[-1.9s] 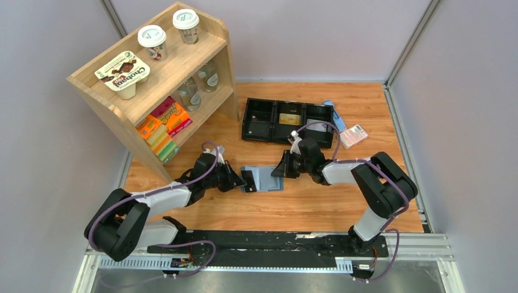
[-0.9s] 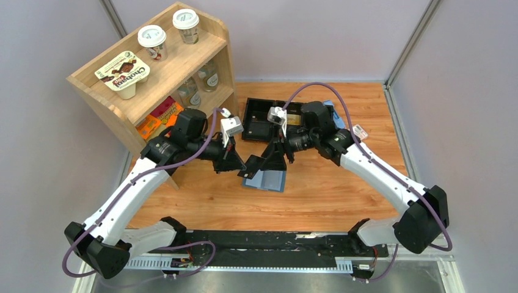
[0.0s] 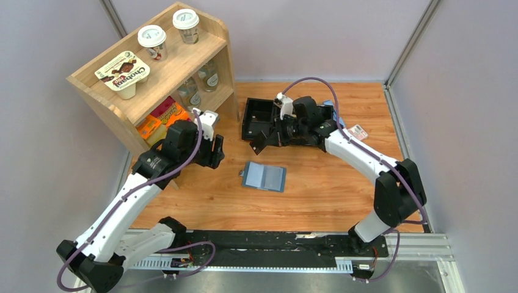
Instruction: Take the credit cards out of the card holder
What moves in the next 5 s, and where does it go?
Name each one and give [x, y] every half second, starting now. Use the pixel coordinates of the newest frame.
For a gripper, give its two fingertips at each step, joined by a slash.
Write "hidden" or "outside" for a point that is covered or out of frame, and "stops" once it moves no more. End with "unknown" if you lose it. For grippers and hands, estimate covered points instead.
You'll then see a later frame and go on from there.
first black credit card: [259, 143] [259, 124] stops
robot's left gripper: [209, 149]/[224, 155] [197, 152]/[215, 156] [203, 156]/[221, 159] [227, 157]/[241, 158] [249, 168]/[258, 169] [249, 179]/[255, 179] [251, 182]/[255, 182] [251, 182]/[255, 182] [251, 182]/[255, 182] [252, 183]/[256, 183] [248, 183]/[252, 183]
robot's right gripper: [266, 142]/[266, 142] [261, 118]/[261, 118] [260, 118]/[266, 120] [274, 133]/[285, 134] [280, 169]/[288, 170] [275, 172]/[281, 172] [271, 171]/[277, 172] [271, 169]/[281, 170] [269, 171]/[278, 171] [261, 170]/[270, 170] [257, 171]/[266, 172]

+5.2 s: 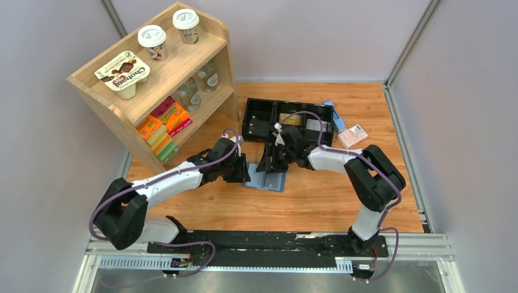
robot's left gripper: [245, 179]/[250, 179] [243, 174]/[249, 174] [246, 177]/[252, 177] [246, 178]/[251, 178] [247, 180]/[250, 180] [248, 182]/[252, 182] [249, 183]/[252, 183] [246, 177]/[250, 177] [247, 173]/[252, 174] [254, 174]/[259, 173] [259, 179]/[264, 178]
robot's right gripper: [257, 170]/[266, 171] [247, 170]/[258, 171] [261, 161]/[273, 160] [270, 165]/[281, 163] [272, 168]/[279, 167] [269, 171]/[274, 170] [257, 171]/[264, 171] [251, 174]/[258, 174] [253, 169]/[262, 169] [272, 168]/[281, 168] [273, 170]/[282, 170]

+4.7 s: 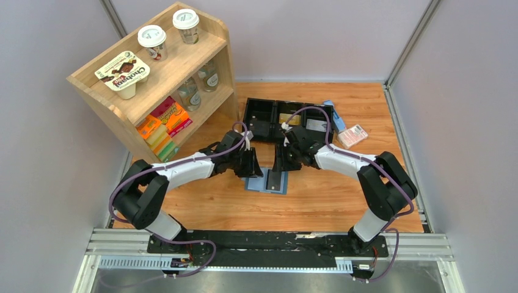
blue card holder: [266, 180] [265, 181] [263, 182] [262, 183] [262, 184] [262, 185] [262, 185] stops
second black credit card: [274, 180] [272, 181] [269, 182] [267, 182] [267, 183] [266, 184] [265, 184] [265, 184] [263, 185] stops
robot's left gripper: [258, 175]/[263, 175] [260, 179]/[265, 178] [261, 180]/[266, 179] [264, 181]/[266, 180] [264, 180]/[264, 180] [259, 181]/[259, 181] [259, 181]/[259, 181] [259, 182]/[259, 182] [257, 183]/[257, 183] stops
robot's right gripper: [274, 170]/[282, 169] [273, 173]/[282, 172] [271, 174]/[279, 174] [270, 174]/[278, 174] [270, 173]/[278, 173] [269, 173]/[277, 173] [267, 171]/[272, 171] [269, 179]/[269, 179] stops

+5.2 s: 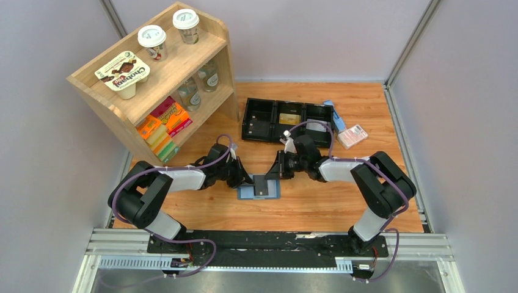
second black credit card: [261, 185] [261, 185] [259, 185] [260, 185] [260, 185] [261, 185] [261, 185] [261, 185] [260, 185] [253, 186] [246, 188]
robot's left gripper: [254, 183]/[254, 183] [254, 183]/[254, 183] [252, 184]/[252, 184] [251, 184]/[252, 183] [253, 183]/[253, 183] [253, 184]/[254, 183] [253, 184]/[254, 183] [255, 182]/[255, 182] [255, 181]/[255, 181] [249, 183]/[249, 183] [240, 186]/[240, 186]

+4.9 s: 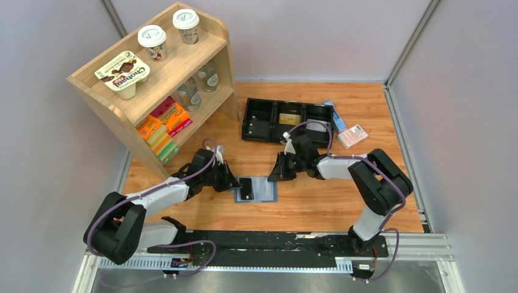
second black credit card: [246, 189] [244, 182] [248, 180] [252, 176] [256, 158] [257, 139] [258, 127] stops
robot's left gripper: [240, 185]/[240, 185] [240, 175]/[240, 175] [245, 175]/[245, 175] [246, 174]/[246, 174] [211, 153]/[226, 158] [182, 152]/[200, 154] [186, 158]/[204, 161] [216, 166]/[231, 169] [225, 169]/[239, 171] [228, 172]/[243, 173] [235, 175]/[249, 176]
robot's right gripper: [268, 179]/[269, 179] [259, 163]/[268, 159] [258, 177]/[261, 165] [255, 177]/[255, 177] [261, 156]/[261, 156] [260, 128]/[260, 128] [258, 120]/[262, 122] [267, 125]/[281, 127] [258, 190]/[266, 187] [261, 191]/[267, 189] [269, 181]/[278, 177]

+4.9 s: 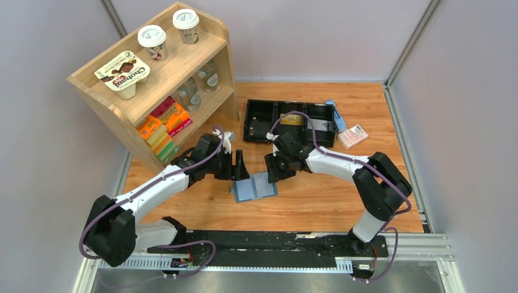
blue card holder: [254, 188] [254, 188] [254, 188] [254, 188] [253, 189] [246, 195] [244, 201] [244, 206] [244, 206] [246, 206] [249, 202]
robot's left gripper: [235, 175]/[249, 176] [236, 182]/[246, 181] [238, 186]/[245, 186] [243, 186]/[248, 186] [241, 187]/[246, 186] [227, 184]/[236, 183] [217, 176]/[227, 174] [217, 178]/[227, 176] [226, 188]/[235, 187] [248, 185]/[254, 185] [252, 166]/[259, 166]
robot's right gripper: [269, 181]/[278, 178] [261, 177]/[270, 175] [259, 179]/[267, 177] [255, 179]/[263, 178] [246, 182]/[255, 180] [238, 186]/[247, 185] [229, 192]/[237, 191] [238, 206]/[243, 203] [247, 208]/[250, 206] [267, 176]/[275, 175] [269, 176]/[276, 174]

